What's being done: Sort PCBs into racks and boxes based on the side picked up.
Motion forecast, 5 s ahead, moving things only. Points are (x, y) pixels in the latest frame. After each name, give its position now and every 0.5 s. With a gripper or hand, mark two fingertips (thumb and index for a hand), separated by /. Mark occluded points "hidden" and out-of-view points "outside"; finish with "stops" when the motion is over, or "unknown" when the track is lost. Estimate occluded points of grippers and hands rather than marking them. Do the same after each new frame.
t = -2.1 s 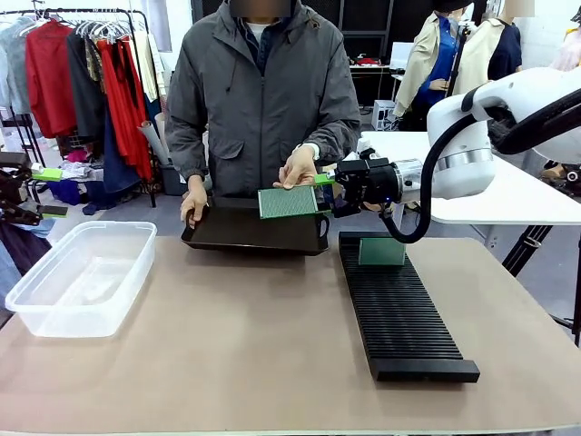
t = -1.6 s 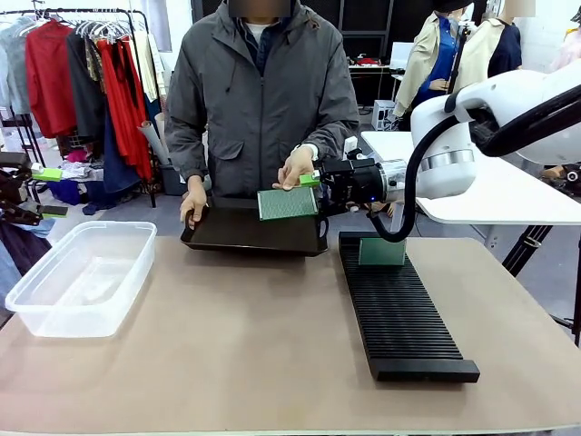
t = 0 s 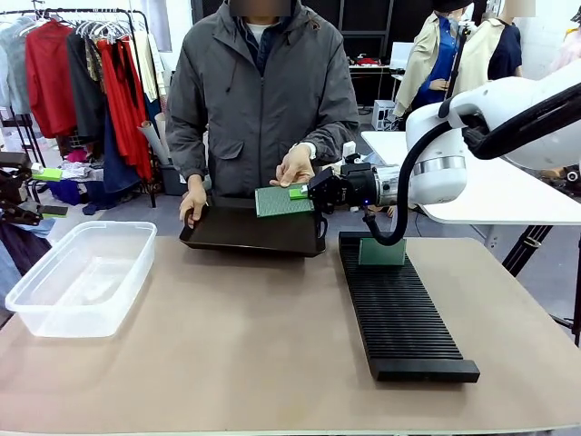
green circuit board: (284, 201) (285, 201) (285, 201) (285, 201) (285, 201) (286, 200) (292, 197) (319, 186) (358, 190) (377, 208) (392, 234)
black tray: (253, 228) (254, 228) (254, 227) (250, 226) (247, 225) (246, 227) (247, 227) (251, 222) (258, 221) (262, 219) (254, 221)
hand on the right: (284, 184)/(271, 183) (286, 184)/(272, 183) (285, 184)/(271, 183) (320, 209)/(314, 216) (320, 218)/(314, 230) (320, 219)/(314, 231) (321, 218)/(314, 231) (324, 214)/(317, 227) (330, 214)/(324, 226) (335, 214)/(328, 226) (327, 216)/(320, 227)
robot's right gripper: (290, 196)/(290, 195) (291, 196)/(291, 195) (291, 196)/(291, 195) (291, 196)/(291, 195) (291, 196)/(291, 195) (291, 196)/(291, 195) (295, 193)/(295, 193) (325, 181)/(325, 180) (364, 185)/(365, 184) (385, 202)/(385, 202) (398, 230)/(399, 231)

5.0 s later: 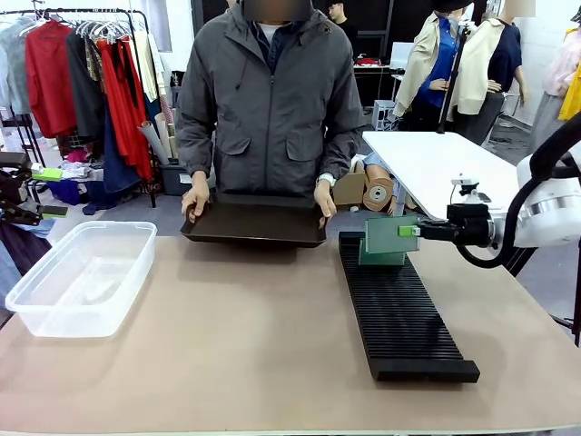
green circuit board: (392, 234) (399, 250) (406, 265) (404, 265) (403, 265) (403, 265) (403, 267) (402, 271) (402, 274) stops
robot's right gripper: (398, 230)/(399, 231) (411, 247)/(412, 247) (413, 261)/(413, 261) (410, 262)/(410, 262) (409, 265)/(409, 265) (409, 262)/(410, 263) (409, 263)/(409, 264) (408, 270)/(408, 270) (408, 275)/(408, 275) stops

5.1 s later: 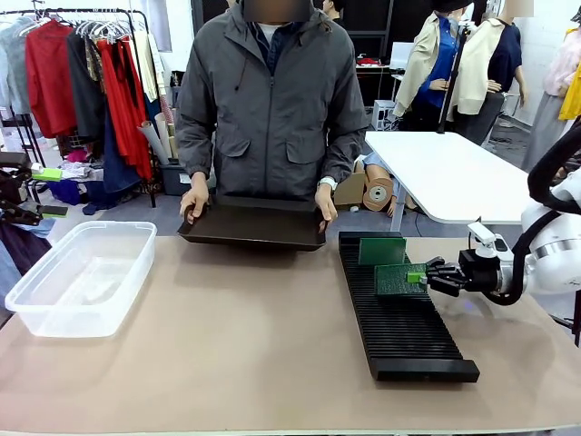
robot's right gripper: (406, 276)/(407, 276) (407, 277)/(407, 277) (407, 278)/(408, 278) (407, 278)/(407, 278) (402, 278)/(402, 279) (401, 278)/(401, 279) (401, 279)/(401, 279) (395, 280)/(398, 288) (397, 270)/(404, 287) stops

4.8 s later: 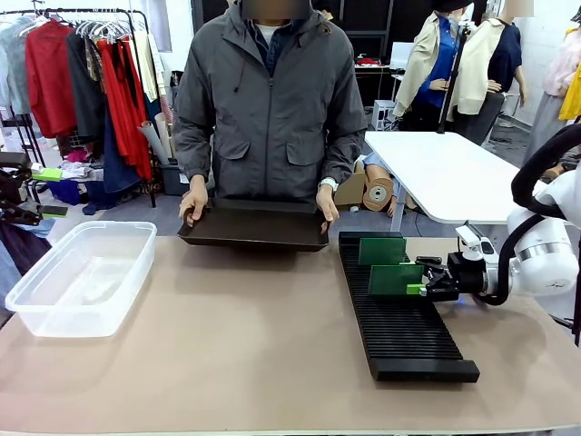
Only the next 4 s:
robot's right gripper: (399, 269)/(406, 287) (399, 269)/(406, 287) (399, 269)/(406, 287) (402, 247)/(411, 266) (406, 237)/(419, 249) (412, 247)/(424, 239) (413, 247)/(422, 222) (417, 233)/(426, 202) (417, 233)/(426, 202)

